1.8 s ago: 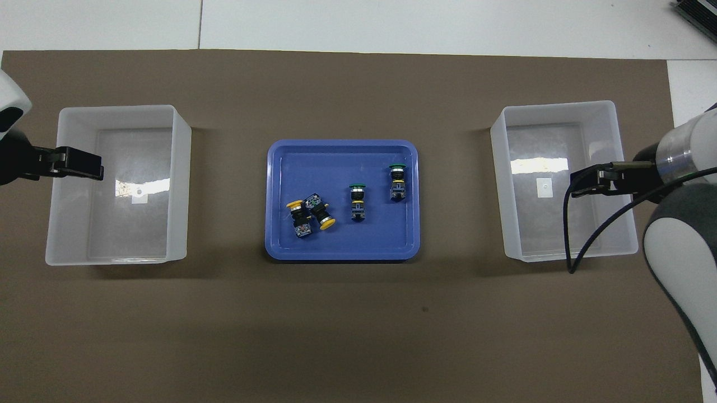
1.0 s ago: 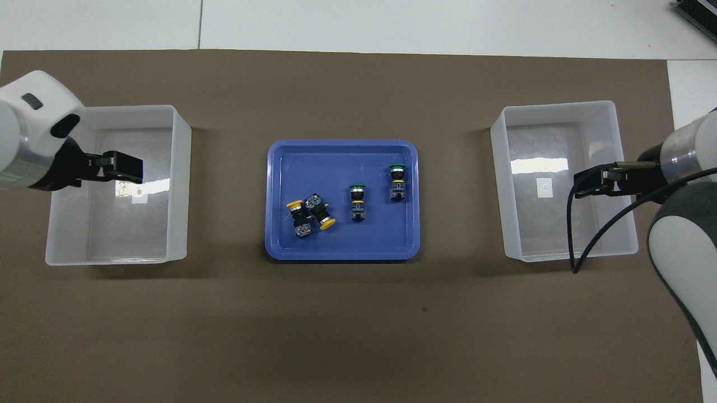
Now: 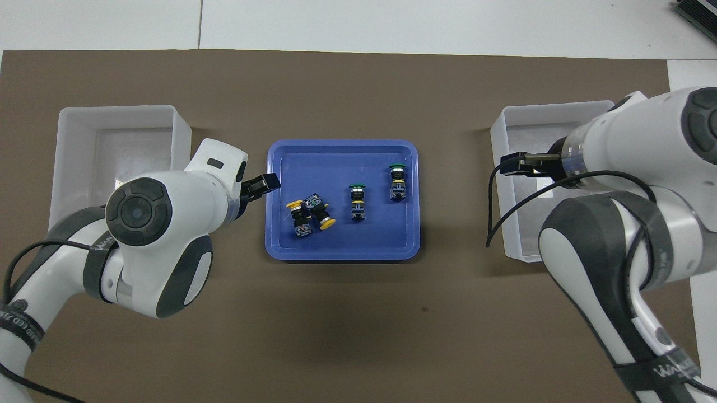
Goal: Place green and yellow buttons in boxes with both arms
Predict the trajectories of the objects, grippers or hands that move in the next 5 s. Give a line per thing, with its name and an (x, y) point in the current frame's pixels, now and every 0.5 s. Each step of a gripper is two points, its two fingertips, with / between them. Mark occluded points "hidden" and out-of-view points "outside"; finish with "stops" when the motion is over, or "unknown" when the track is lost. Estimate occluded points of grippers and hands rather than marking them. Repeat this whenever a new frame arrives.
yellow push button: (299, 218) (299, 218) (299, 218) (299, 218) (298, 216) (278, 197) (184, 174) (139, 182) (104, 191) (119, 198) hidden
green push button: (398, 182) (398, 182) (398, 182) hidden hidden (404, 169) (503, 135) (526, 141) (546, 147) (560, 152) (565, 153)
robot's left gripper: (269, 184)/(229, 202) (290, 201)/(253, 218) (308, 210)/(272, 225) (311, 213)/(288, 222) (304, 212)/(289, 218) (282, 190)/(265, 197) (195, 172)/(176, 177) (103, 177)/(83, 177) (112, 190)/(92, 190) (117, 182)/(88, 181) (177, 171)/(147, 173)
robot's right gripper: (555, 172)/(505, 169) (475, 171)/(432, 168) (428, 178)/(387, 176) (407, 182)/(378, 182) (405, 186)/(381, 186) (413, 174)/(399, 173) (512, 145)/(496, 143) (561, 140)/(545, 140) (549, 153)/(536, 155) (574, 159)/(561, 160) (576, 154)/(548, 158)

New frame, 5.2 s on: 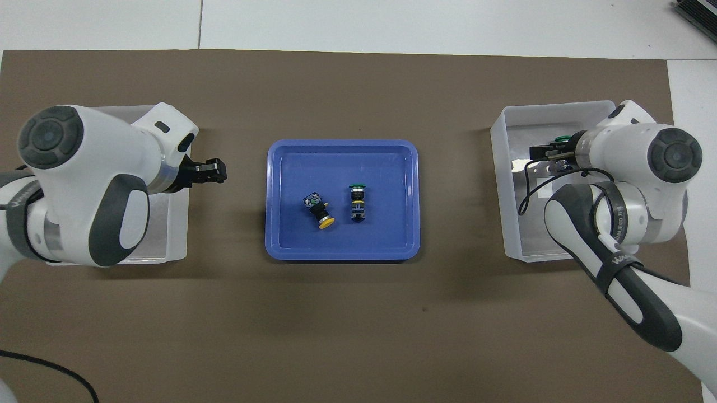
yellow push button: (319, 212) (319, 212) (319, 212) (317, 209) (308, 201) (244, 189) (164, 179) (132, 176) (139, 183) (148, 184) (148, 184)
green push button: (357, 203) (357, 203) (357, 203) (357, 203) (357, 203) (369, 198) (433, 172) (529, 150) (548, 157) (539, 165) (538, 166)
robot's left gripper: (217, 175)/(188, 180) (288, 190)/(263, 202) (323, 189)/(304, 205) (324, 194)/(310, 205) (317, 191)/(303, 201) (250, 170)/(233, 179) (165, 162)/(145, 167) (141, 160)/(121, 163) (148, 168)/(130, 170) (155, 171)/(137, 172) (155, 167)/(130, 168)
robot's right gripper: (577, 146)/(537, 150) (518, 153)/(474, 155) (431, 176)/(391, 178) (390, 187)/(352, 189) (384, 194)/(346, 196) (373, 196)/(355, 197) (445, 167)/(431, 165) (536, 146)/(522, 145) (554, 154)/(540, 154) (549, 162)/(530, 161) (567, 155)/(527, 153)

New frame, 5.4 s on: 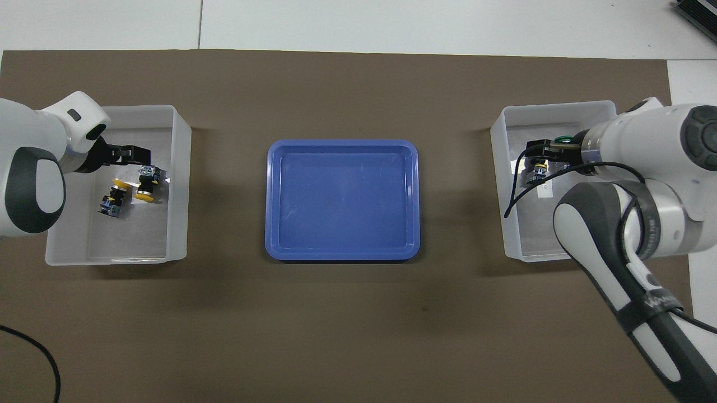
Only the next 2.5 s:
robot's left gripper: (144, 158)/(106, 158) (118, 160)/(74, 159) (94, 177)/(40, 174) (91, 181)/(32, 177) (93, 181)/(34, 183) (94, 182)/(35, 184)
robot's right gripper: (578, 160)/(533, 153) (627, 164)/(574, 154) (649, 185)/(592, 176) (648, 192)/(591, 184) stops

